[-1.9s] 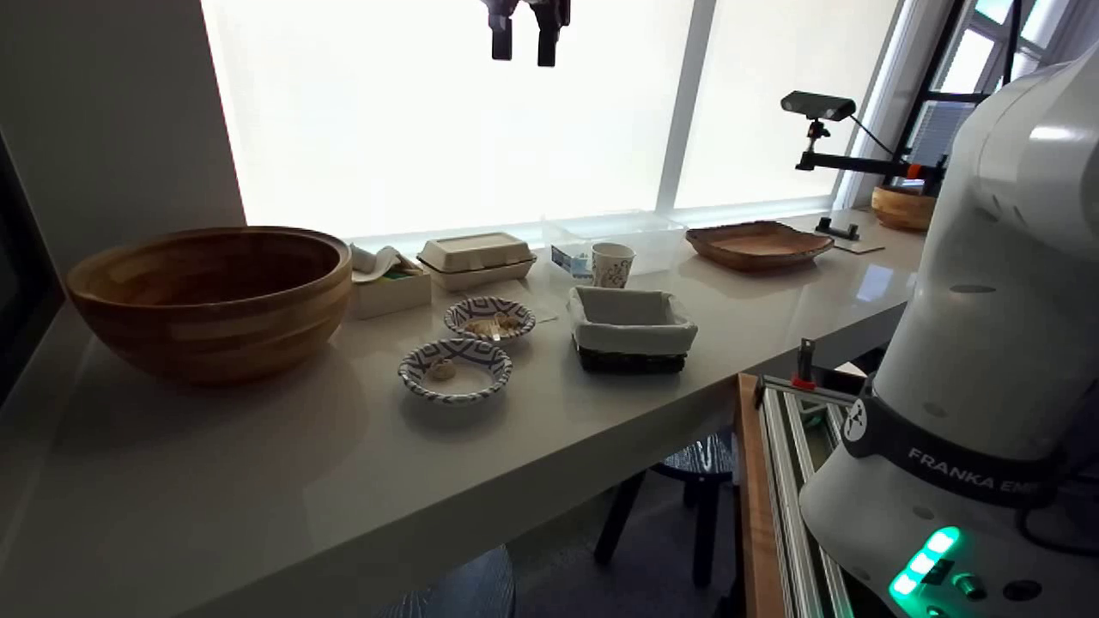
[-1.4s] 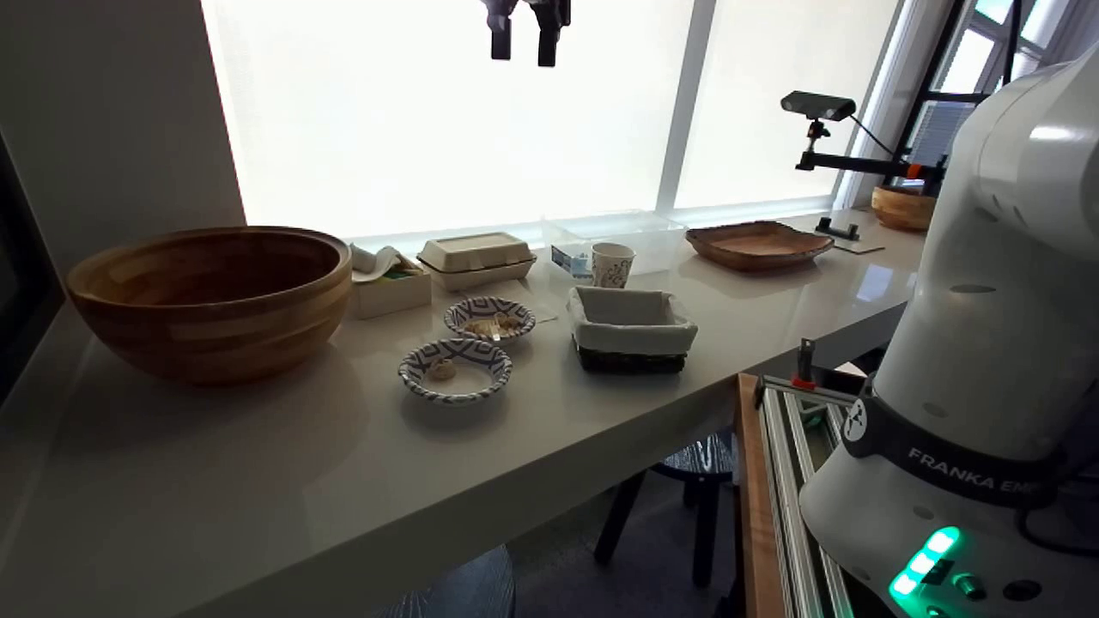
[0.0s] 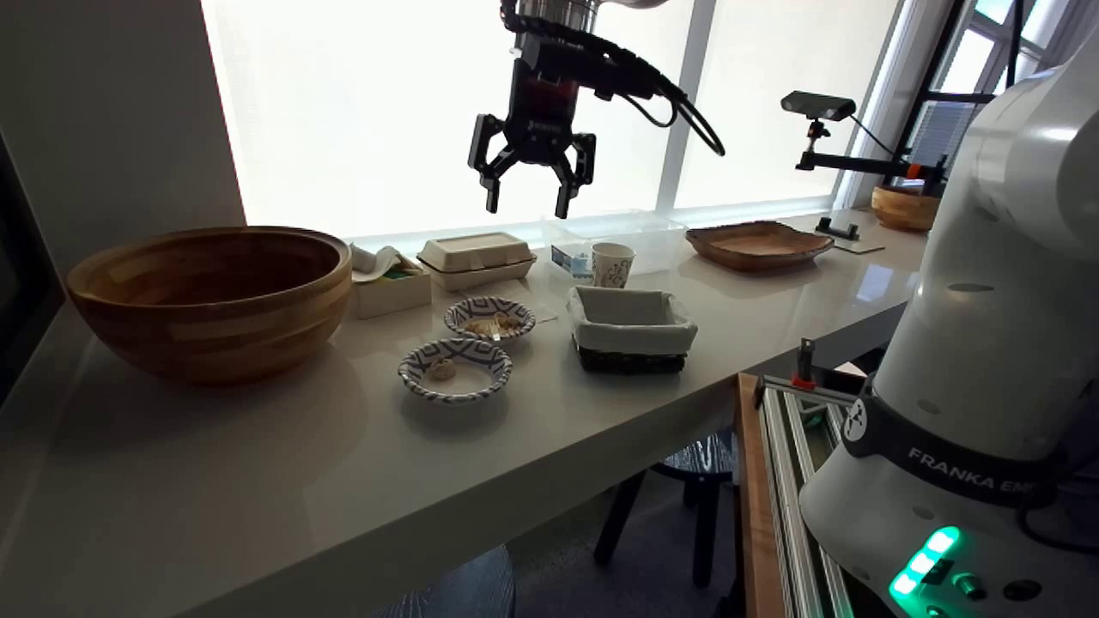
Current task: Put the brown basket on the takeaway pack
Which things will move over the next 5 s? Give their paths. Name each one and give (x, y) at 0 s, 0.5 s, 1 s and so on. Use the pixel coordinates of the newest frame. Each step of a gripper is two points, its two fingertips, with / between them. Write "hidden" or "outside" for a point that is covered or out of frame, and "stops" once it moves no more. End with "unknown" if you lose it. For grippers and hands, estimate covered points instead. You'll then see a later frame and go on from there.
gripper: (559, 217)/(496, 213) (555, 214)/(492, 208) (552, 232)/(487, 220) (598, 289)/(533, 282) (630, 296)/(571, 297) (622, 299)/(575, 300) (592, 308)/(577, 308) (585, 305)/(552, 300) (587, 316)/(548, 311) (571, 331)/(559, 329) (573, 317)/(564, 316)

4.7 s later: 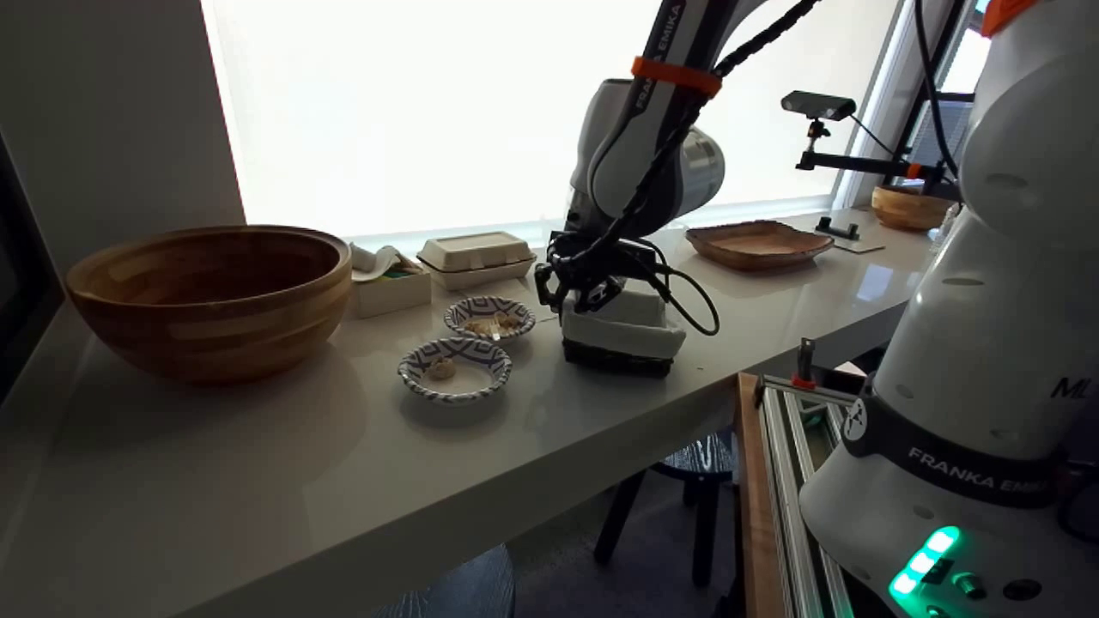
brown basket with white liner: (622, 333) (626, 299) (638, 266) (633, 231) (618, 194) (587, 174) (537, 171) (490, 170) (479, 196) (476, 215) (475, 225)
gripper: (569, 328)/(560, 326) (573, 293)/(563, 292) (579, 280)/(570, 279) (582, 200)/(574, 200) (566, 177)/(558, 177) (544, 156)/(536, 156) (488, 140)/(481, 140) (451, 174)/(444, 174) (442, 201)/(435, 201) (439, 221)/(433, 222) (439, 232)/(432, 233)

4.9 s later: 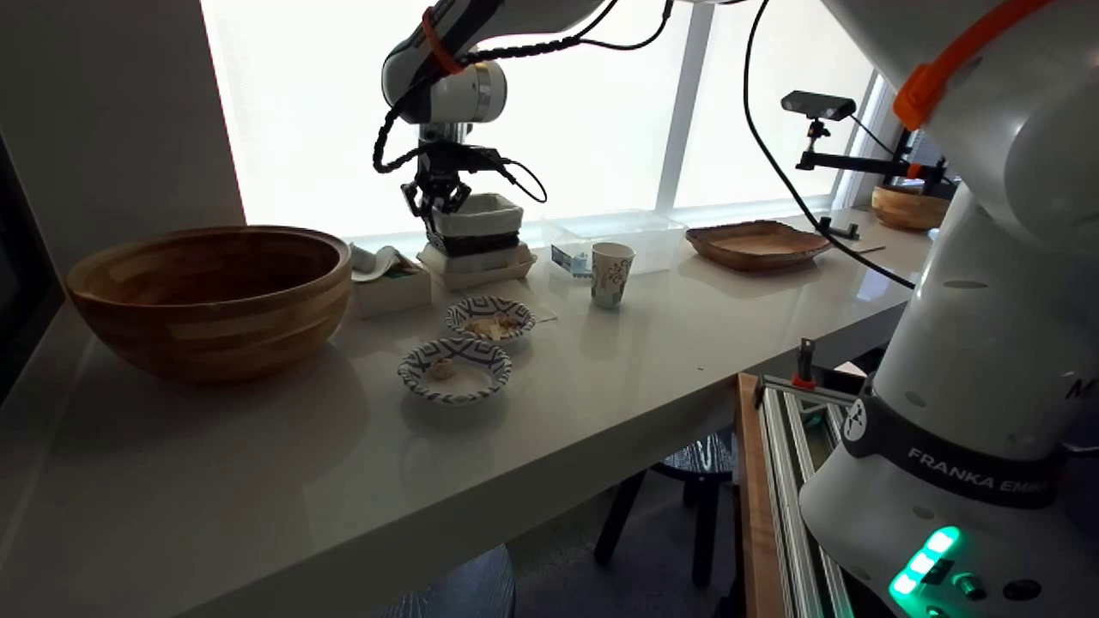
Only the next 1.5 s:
gripper: (440, 232)/(433, 233) (443, 222)/(423, 224) (434, 165)/(393, 166) (359, 106)/(300, 83)

